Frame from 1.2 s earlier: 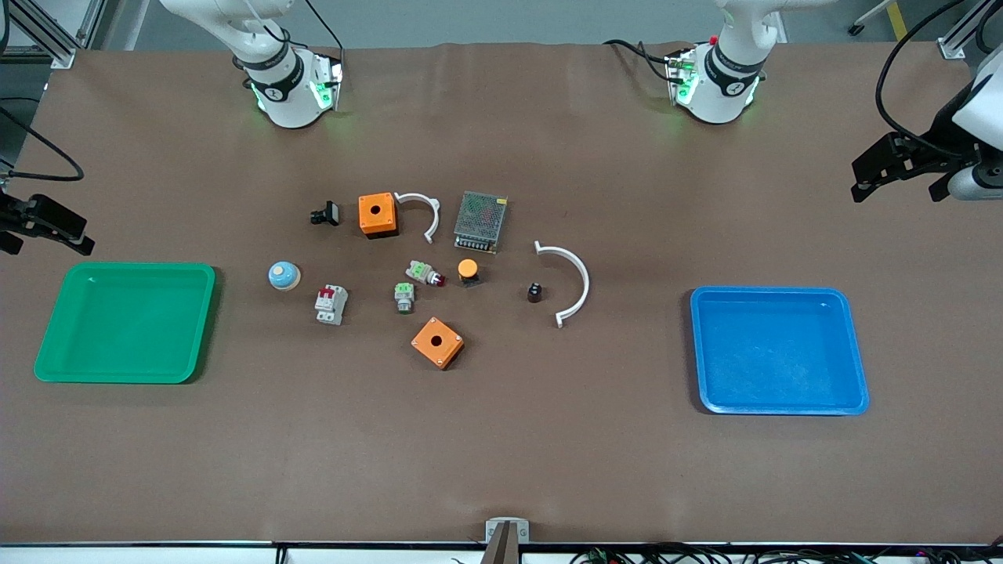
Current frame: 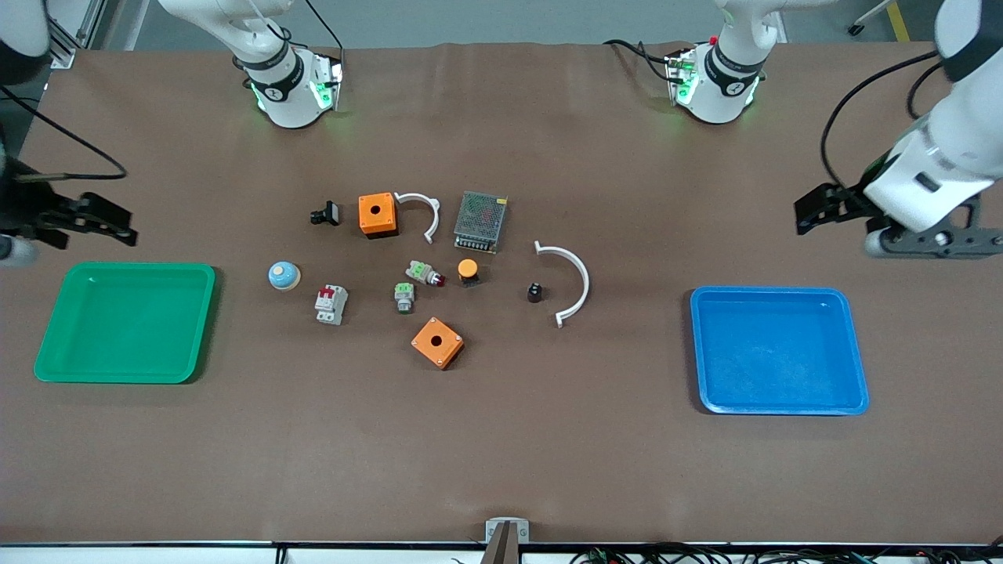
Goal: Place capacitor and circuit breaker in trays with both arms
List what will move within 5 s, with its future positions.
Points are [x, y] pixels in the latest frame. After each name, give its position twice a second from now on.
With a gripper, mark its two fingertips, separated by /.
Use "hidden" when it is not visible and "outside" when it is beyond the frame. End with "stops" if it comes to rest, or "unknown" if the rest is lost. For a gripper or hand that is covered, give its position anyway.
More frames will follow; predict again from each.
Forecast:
white and red circuit breaker: [331, 304] [331, 304] [331, 304] [331, 304] [331, 304] [331, 304] [331, 304] [331, 304] [302, 300] [212, 292] [142, 294]
robot's left gripper: [801, 230]/[865, 230] [663, 282]/[715, 273] [580, 302]/[624, 284] [529, 304]/[563, 282] [523, 301]/[549, 282] [517, 296]/[539, 280] [521, 300]/[542, 285] [524, 300]/[543, 287] [529, 303]/[540, 294] [589, 352]/[602, 341] [709, 378]/[724, 370]
robot's right gripper: [70, 243]/[133, 240] [176, 268]/[231, 266] [232, 290]/[278, 289] [260, 294]/[304, 294] [291, 299]/[333, 301] [305, 295]/[345, 296] [311, 295]/[343, 296] [319, 299]/[338, 300] [312, 296]/[329, 297] [189, 284]/[208, 286] [104, 288]/[123, 288]

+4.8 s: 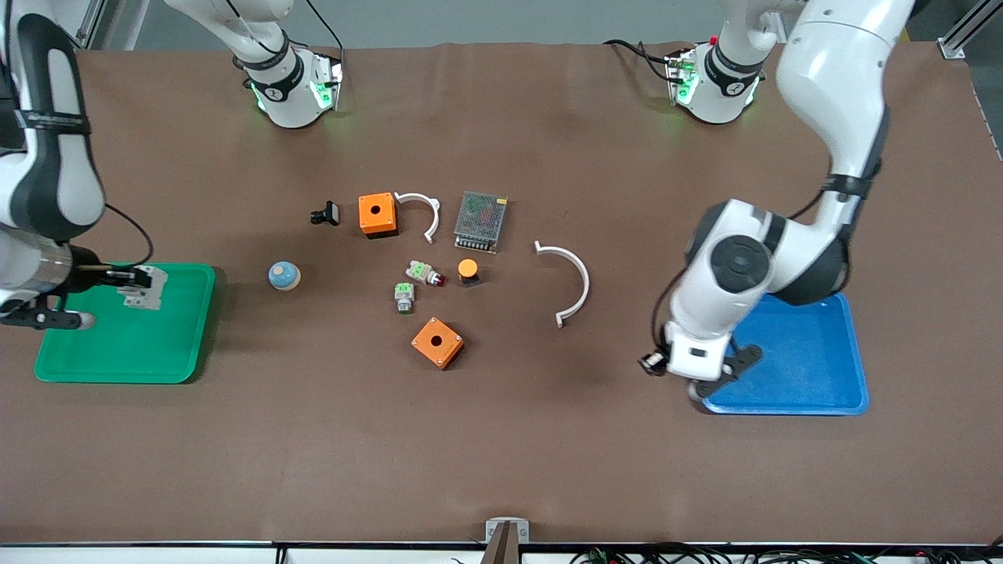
white and red circuit breaker: [144, 288] [139, 300] [134, 311] stops
robot's left gripper: [658, 371]/[671, 362] [765, 378]/[781, 373] [784, 362]/[799, 358] [784, 370]/[821, 360] [861, 345]/[922, 335] [884, 244]/[955, 243] [837, 185]/[903, 187] [835, 182]/[901, 184] [840, 184]/[906, 185] [846, 188]/[914, 188] [849, 187]/[918, 187]
robot's right gripper: [128, 281]/[147, 282] [109, 301]/[127, 301] [121, 306]/[138, 307] [118, 309]/[135, 310] [98, 309]/[132, 310] [99, 285]/[145, 287] [129, 264]/[176, 268] [123, 237]/[173, 242] [63, 215]/[121, 220] [31, 213]/[93, 219] [25, 218]/[87, 224]

